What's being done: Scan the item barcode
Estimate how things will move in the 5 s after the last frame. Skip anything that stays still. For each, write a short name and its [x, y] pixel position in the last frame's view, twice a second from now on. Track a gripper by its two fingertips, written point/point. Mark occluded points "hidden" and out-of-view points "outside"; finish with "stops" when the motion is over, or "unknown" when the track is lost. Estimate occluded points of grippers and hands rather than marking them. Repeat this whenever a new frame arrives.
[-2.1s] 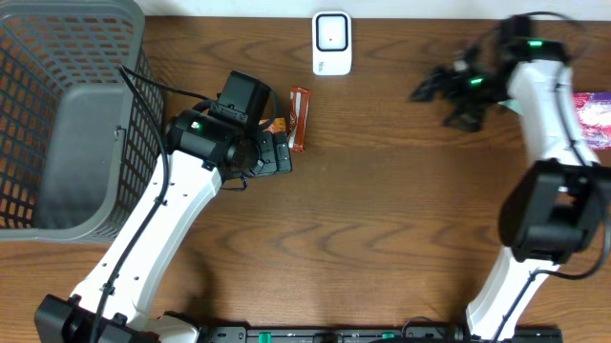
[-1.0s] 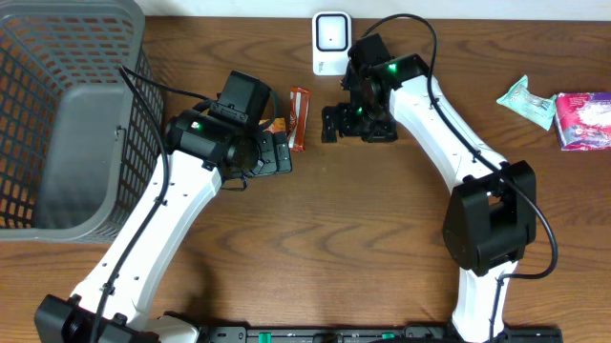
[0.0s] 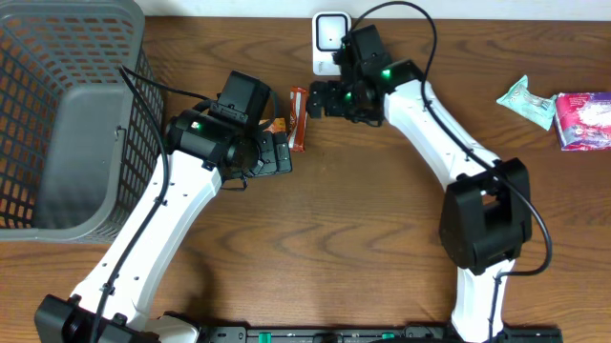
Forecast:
red snack bar: [299, 119] [299, 119] [310, 123] [326, 129] [337, 133] [337, 133] [337, 133] [334, 136] stops
robot's right gripper: [305, 107]/[344, 109] [285, 112]/[317, 114] [302, 130]/[304, 130] [327, 131]/[334, 131] [337, 137]/[356, 136] [317, 128]/[335, 125] [314, 123]/[334, 118] [323, 137]/[342, 131] [324, 134]/[343, 128] [315, 131]/[333, 126] [318, 138]/[339, 132]

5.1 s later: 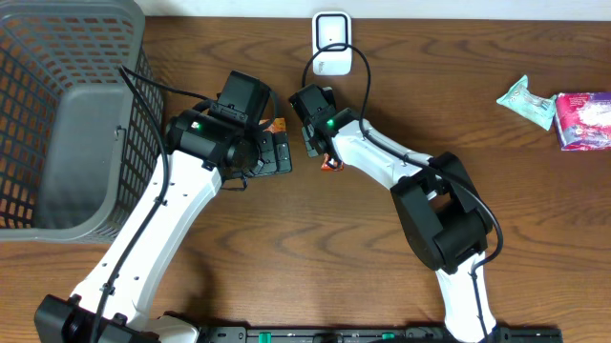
red snack bar: [331, 139] [338, 139] [344, 138] [346, 138] [346, 138] [344, 136] [343, 133] [340, 131] [356, 132] [361, 137] [366, 141]
robot's right gripper: [321, 138]/[338, 133] [331, 138]/[332, 138] [352, 136]/[371, 135] [319, 132]/[343, 126] [322, 133]/[345, 122] [337, 145]/[355, 134] [348, 142]/[357, 137] [333, 132]/[333, 132] [354, 131]/[354, 131] [399, 121]/[409, 129] [358, 125]/[388, 125]

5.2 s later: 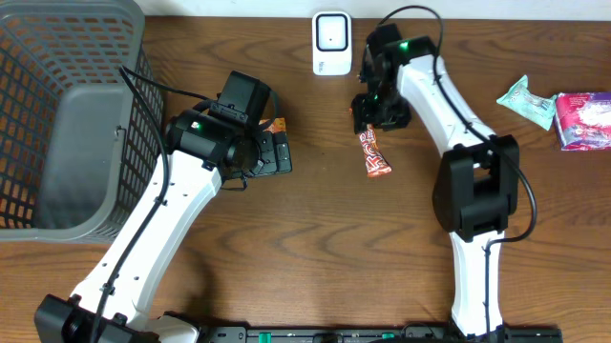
red snack bar: [368, 143] [357, 98] [346, 54] [340, 39] [387, 49] [460, 61] [470, 84] [475, 93] [475, 93] [485, 95] [505, 97]
robot's right gripper: [357, 132]/[381, 130] [364, 141]/[364, 141] [345, 54]/[345, 54] [343, 48]/[343, 48] [356, 58]/[356, 58] [517, 71]/[521, 72] [521, 83]/[542, 88] [451, 75]/[458, 76] [454, 81]/[459, 82] [477, 97]/[477, 97] [515, 110]/[516, 111]

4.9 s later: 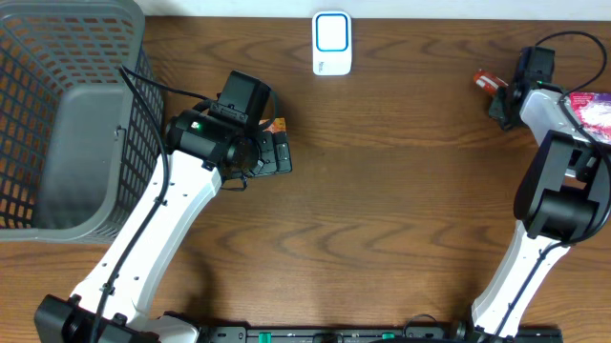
small orange packet: [273, 133] [273, 133] [273, 133] [273, 133] hidden [304, 134] [349, 136] hidden hidden hidden hidden
robot's right gripper: [512, 112]/[512, 112] [475, 50]/[497, 56] [308, 80]/[333, 78] [252, 109]/[276, 106] [261, 122]/[280, 125] [291, 134]/[307, 136] [356, 122]/[382, 122] [354, 147]/[374, 132] [346, 151]/[363, 136] [359, 142]/[359, 142] [337, 124]/[337, 124]

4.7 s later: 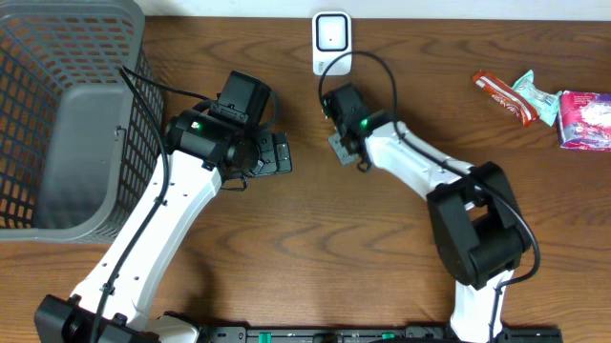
small orange packet: hidden [350, 142] [366, 143] [377, 144] [377, 144] [358, 131] [347, 120] [346, 86] hidden hidden hidden
robot's right gripper: [354, 139]/[354, 139] [338, 132]/[338, 132] [383, 147]/[390, 151] [388, 132]/[407, 140] [376, 141]/[395, 147] [354, 126]/[354, 126] [354, 118]/[354, 118] [351, 77]/[351, 77] [358, 26]/[358, 26] [349, 21]/[349, 21] [356, 30]/[356, 30]

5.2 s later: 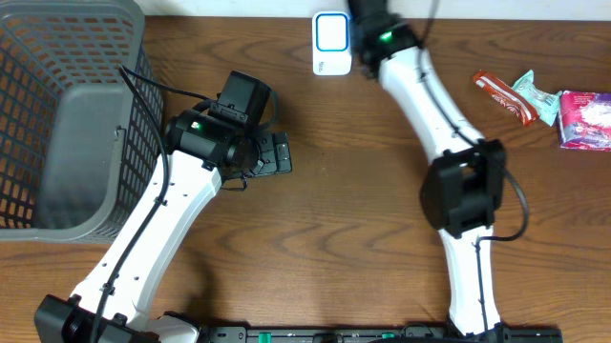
small orange packet: hidden [527, 86] [552, 137] [550, 144] hidden [550, 144] stops
robot's right gripper: [388, 27]/[388, 27] [540, 75]/[540, 75] [560, 114]/[588, 120] [542, 81]/[594, 100] [506, 98]/[572, 116] [485, 192]/[553, 204] [485, 196]/[553, 208] [485, 196]/[553, 208] [485, 196]/[553, 208] [485, 200]/[553, 212] [485, 203]/[554, 215]

